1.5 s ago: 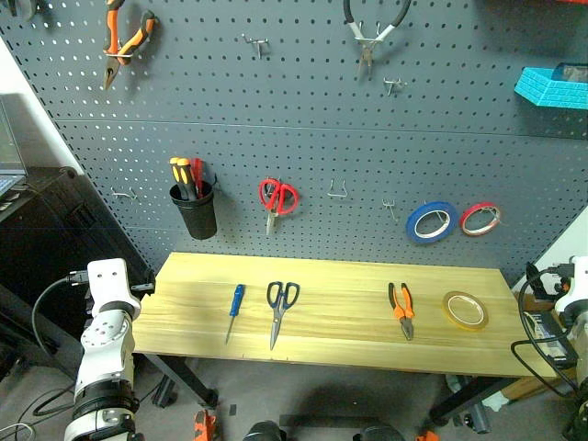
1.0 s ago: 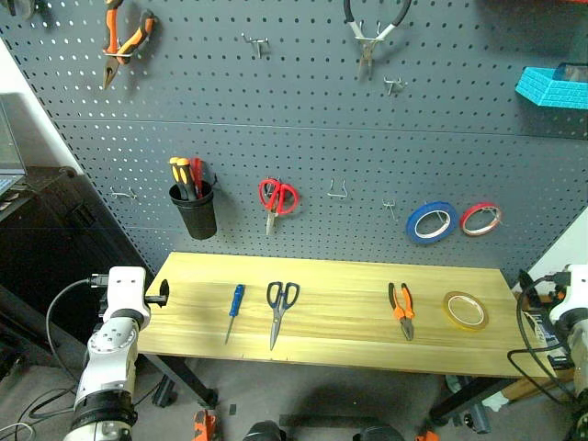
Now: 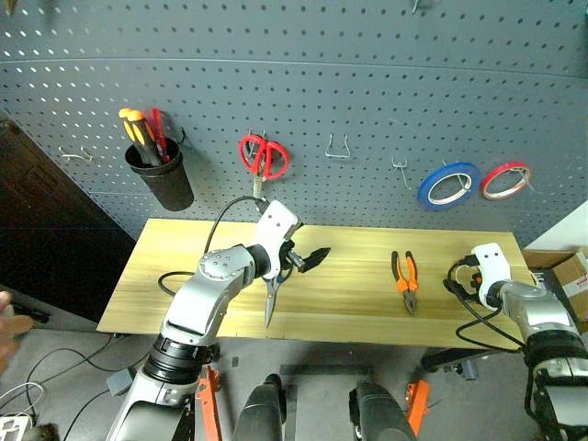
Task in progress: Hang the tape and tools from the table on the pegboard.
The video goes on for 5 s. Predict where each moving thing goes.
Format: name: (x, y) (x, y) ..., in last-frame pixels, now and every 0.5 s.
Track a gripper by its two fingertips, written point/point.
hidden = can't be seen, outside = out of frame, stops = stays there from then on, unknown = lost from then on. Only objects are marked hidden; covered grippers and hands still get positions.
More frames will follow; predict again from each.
yellow tape roll: (481, 279) (487, 269) (494, 259) (463, 252) (405, 182) (404, 184) (401, 180) (398, 180) (396, 184) (396, 183) (405, 184)
orange and black pliers: (406, 280) (411, 279) (416, 279) (404, 273) (405, 273) (407, 274) (402, 273) (401, 271) (390, 267) (335, 216) (297, 97)
blue-handled scissors: (274, 287) (276, 283) (279, 279) (271, 278) (273, 274) (274, 274) (271, 273) (269, 274) (270, 276) (270, 275) (275, 274)
left gripper: (303, 223)/(331, 248) (312, 236)/(329, 270) (320, 249)/(327, 292) (317, 232)/(323, 277) (298, 205)/(313, 246) (294, 210)/(309, 252) (278, 241)/(286, 282) (277, 244)/(285, 286) (270, 244)/(280, 283) (239, 221)/(261, 252) (222, 191)/(251, 219)
right gripper: (445, 281)/(480, 272) (458, 275)/(483, 268) (471, 270)/(486, 264) (435, 271)/(443, 267) (378, 204)/(386, 197) (379, 220)/(397, 212) (385, 277)/(423, 273) (393, 277)/(416, 276) (386, 275)/(397, 272) (318, 222)/(341, 211) (279, 109)/(314, 88)

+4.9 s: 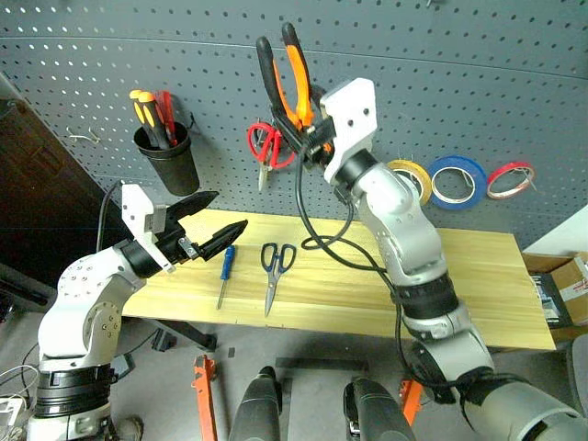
orange and black pliers: (293, 97) (313, 94) (333, 91) (345, 104) (350, 117) stops
blue-handled scissors: (275, 274) (275, 273) (275, 273) (276, 272) (277, 272) (273, 272) (272, 272) (275, 272) (269, 258) (258, 241) (251, 201)
left gripper: (219, 192)/(248, 220) (233, 185)/(263, 214) (248, 178)/(278, 207) (252, 172)/(283, 202) (246, 180)/(278, 207) (230, 245)/(270, 259) (238, 285)/(277, 289) (260, 282)/(278, 284) (262, 268)/(269, 269) (250, 254)/(258, 257) (244, 220)/(251, 223)
right gripper: (275, 110)/(311, 88) (297, 106)/(329, 87) (318, 103)/(347, 87) (331, 115)/(357, 101) (342, 153)/(378, 143) (348, 226)/(381, 205) (354, 272)/(378, 244) (356, 283)/(381, 256) (357, 278)/(382, 250) (358, 260)/(384, 225) (359, 243)/(387, 207)

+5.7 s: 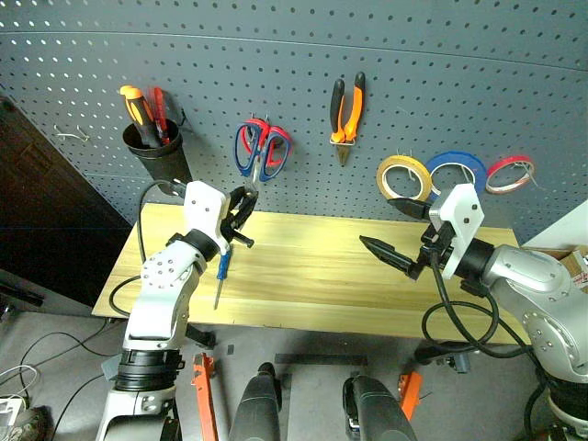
blue-handled scissors: (257, 163) (259, 158) (262, 158) (265, 158) (262, 157) (260, 156) (262, 156) (264, 155) (269, 153) (263, 152) (259, 153)
blue screwdriver: (222, 273) (220, 274) (221, 273) (224, 270) hidden hidden hidden hidden (176, 178) (110, 32) (134, 78)
left gripper: (250, 188)/(257, 191) (238, 197)/(261, 201) (205, 240)/(248, 244) (190, 272)/(225, 274) (207, 270)/(229, 271) (225, 268)/(232, 267) (212, 258)/(219, 258) (197, 247)/(204, 249) (174, 171)/(184, 173) (102, 14)/(117, 14) (128, 73)/(143, 72)
right gripper: (359, 236)/(387, 200) (341, 227)/(370, 190) (320, 258)/(346, 221) (305, 292)/(329, 258) (304, 304)/(325, 266) (303, 316)/(322, 274) (301, 304)/(321, 259) (299, 290)/(319, 242) (297, 281)/(314, 229) (301, 263)/(320, 213) (307, 251)/(327, 202)

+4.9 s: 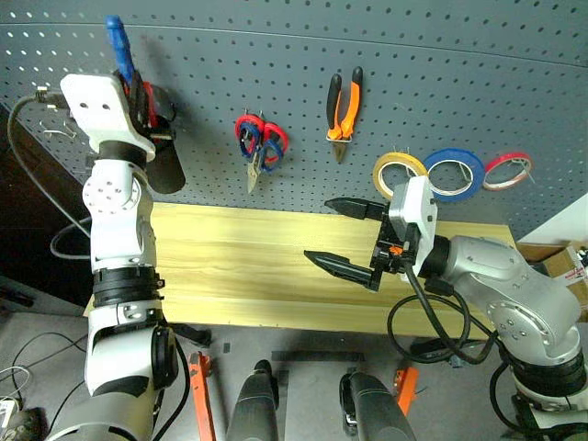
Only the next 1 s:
yellow tape roll: (400, 177) (401, 179) (394, 192)
orange and black pliers: (343, 114) (346, 115) (341, 138)
blue-handled scissors: (258, 152) (263, 153) (267, 171)
blue screwdriver: (127, 69) (163, 115) (184, 148)
left gripper: (127, 71)/(137, 70) (131, 84)/(169, 81) (179, 194)/(228, 194)
right gripper: (304, 252)/(324, 203) (317, 246)/(338, 200) (356, 259)/(382, 227)

